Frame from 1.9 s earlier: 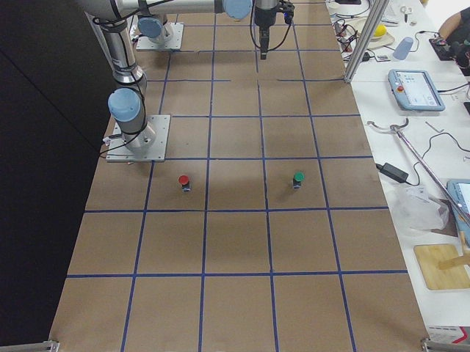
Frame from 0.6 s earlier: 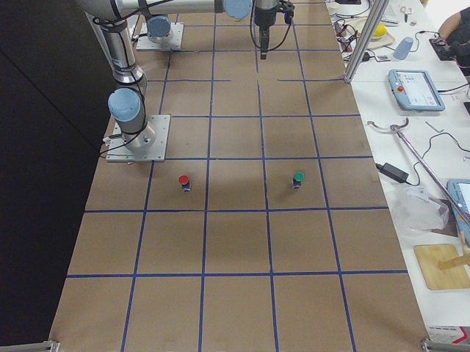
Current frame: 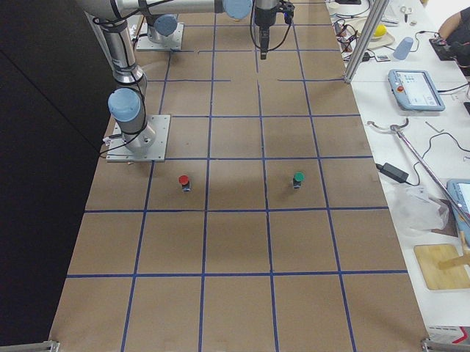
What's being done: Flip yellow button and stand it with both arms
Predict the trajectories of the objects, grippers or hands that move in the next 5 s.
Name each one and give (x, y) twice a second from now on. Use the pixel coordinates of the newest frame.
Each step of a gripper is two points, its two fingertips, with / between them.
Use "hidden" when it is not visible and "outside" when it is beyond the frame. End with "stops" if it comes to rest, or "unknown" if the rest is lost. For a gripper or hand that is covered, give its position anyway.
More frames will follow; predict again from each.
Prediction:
robot's left gripper: outside outside/(235, 5) (237, 4)/(233, 10) (236, 6)/(233, 13) (235, 9)/(234, 14) (236, 9)/(235, 12) (241, 6)/(239, 8) (239, 12)/(239, 10) (243, 12)/(243, 6) (241, 2)/outside outside
robot's right gripper: (263, 45)/(263, 59) (263, 46)/(263, 59) (263, 46)/(263, 59) (263, 46)/(263, 59) (263, 46)/(263, 59) (263, 46)/(263, 59) (263, 46)/(263, 60) (259, 47)/(258, 61) (254, 57)/(248, 73) (254, 68)/(244, 84) (261, 51)/(243, 62)

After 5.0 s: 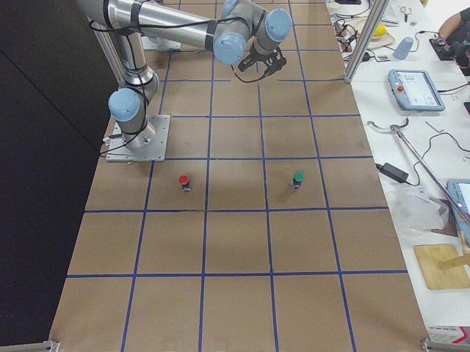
yellow push button: hidden hidden hidden hidden hidden hidden hidden hidden hidden (244, 52) (249, 90)
robot's left gripper: outside outside outside outside outside outside outside (243, 1)/outside (246, 3)/outside (247, 12)/(246, 6) outside
robot's right gripper: (261, 52)/(243, 63) (263, 20)/(241, 25) (252, 4)/(230, 6) (253, 0)/(231, 3) outside/(234, 2) outside/(239, 2) outside/(243, 1) (254, 4)/(245, 6) (252, 25)/(242, 27) (248, 55)/(238, 56) (250, 91)/(241, 91)

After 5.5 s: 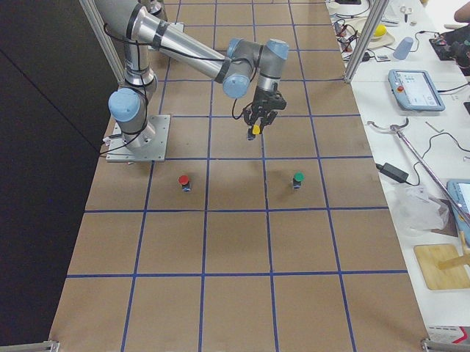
yellow push button: (254, 131) (246, 151) (239, 167) (237, 176) (235, 186) stops
robot's right gripper: (259, 134)/(250, 134) (249, 157)/(240, 157) (244, 172)/(234, 172) (243, 181)/(233, 182) (250, 181)/(232, 183) (256, 178)/(235, 181) (264, 169)/(244, 172) (264, 124)/(249, 131) (263, 68)/(255, 81) (257, 38)/(253, 52) (254, 32)/(254, 47)

